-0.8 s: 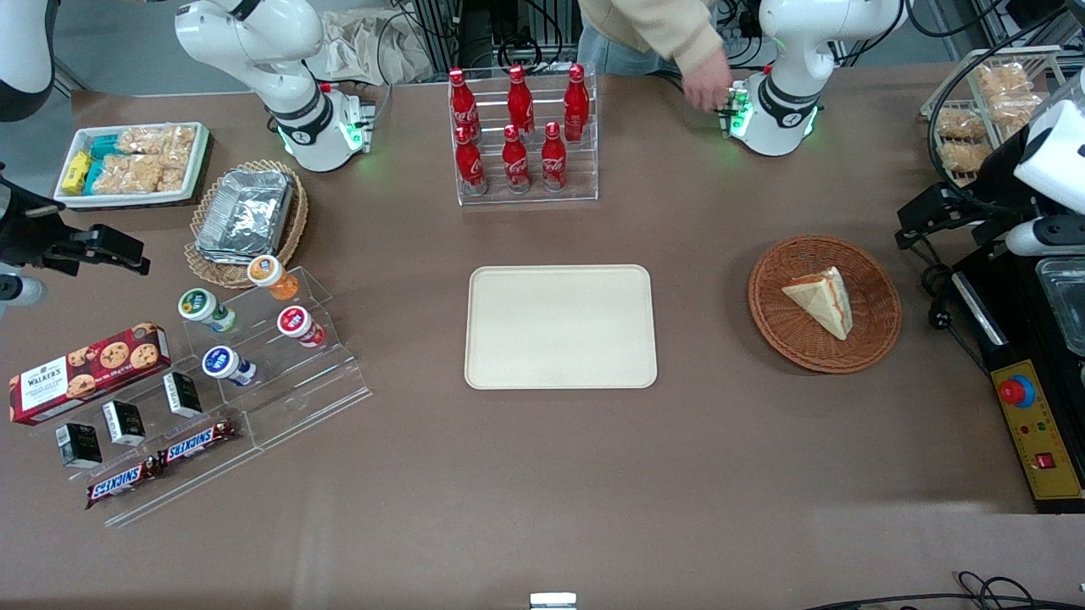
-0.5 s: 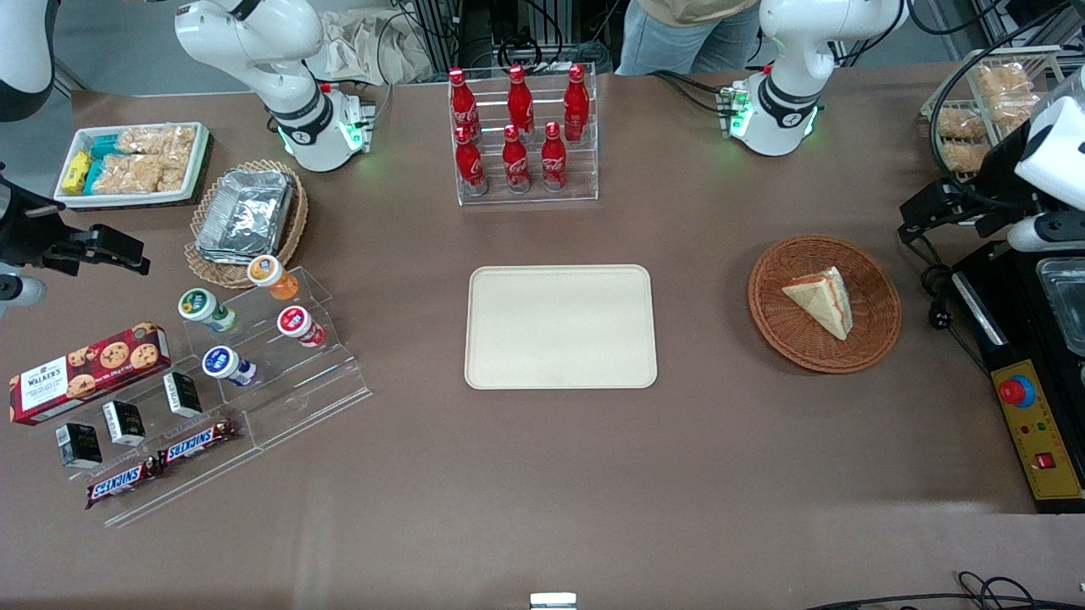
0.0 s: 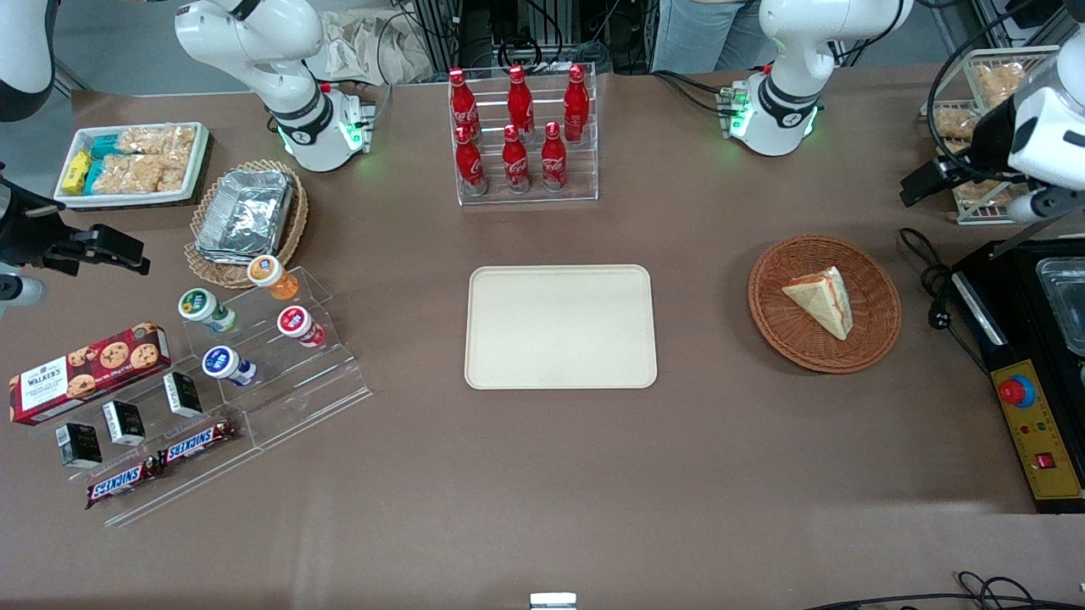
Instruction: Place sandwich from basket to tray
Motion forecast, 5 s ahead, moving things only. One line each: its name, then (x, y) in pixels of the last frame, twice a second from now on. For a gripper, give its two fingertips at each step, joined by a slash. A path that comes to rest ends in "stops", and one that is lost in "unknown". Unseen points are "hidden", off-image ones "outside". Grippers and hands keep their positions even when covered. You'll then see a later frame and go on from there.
triangular sandwich: (822, 300) (822, 300) (822, 300) (822, 300) (822, 300) (822, 300) (819, 310) (863, 276) (773, 258) (649, 290) (633, 318)
gripper: (906, 202)/(966, 180) (869, 209)/(908, 173) (863, 236)/(898, 200) (839, 278)/(870, 245) (818, 299)/(846, 268) (802, 316)/(827, 286) (809, 315)/(822, 299) (852, 274)/(862, 263) (761, 242)/(776, 238) (644, 266)/(658, 266) (626, 307)/(639, 308)

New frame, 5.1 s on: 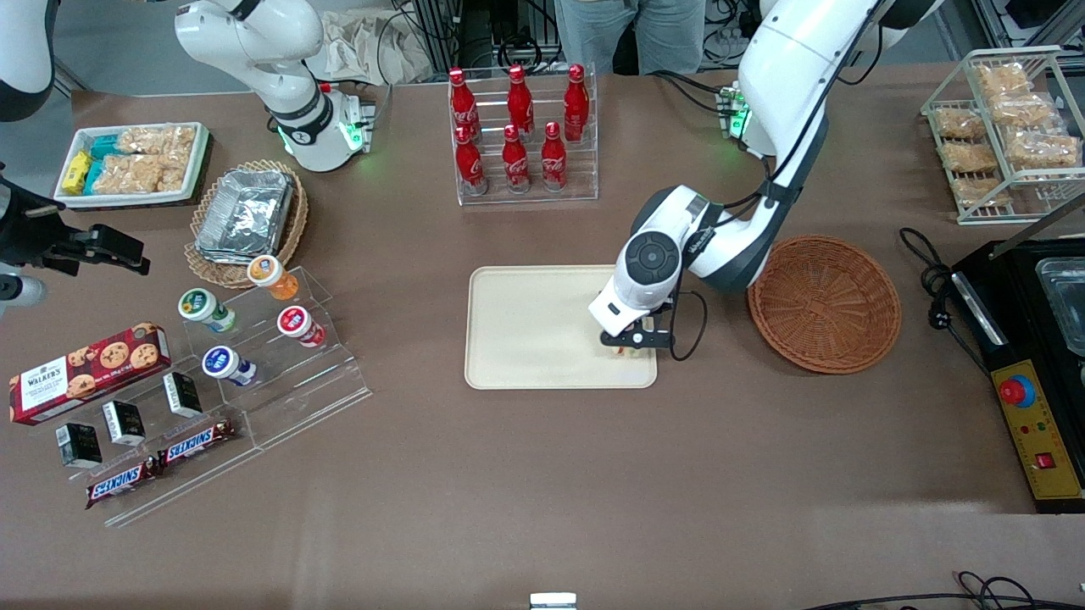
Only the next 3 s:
gripper: (626, 310)/(639, 310) (626, 315)/(642, 314) (611, 317)/(654, 314) (616, 319)/(667, 313) (681, 338)/(740, 326) (859, 310)/(926, 305) (931, 235)/(1000, 234)

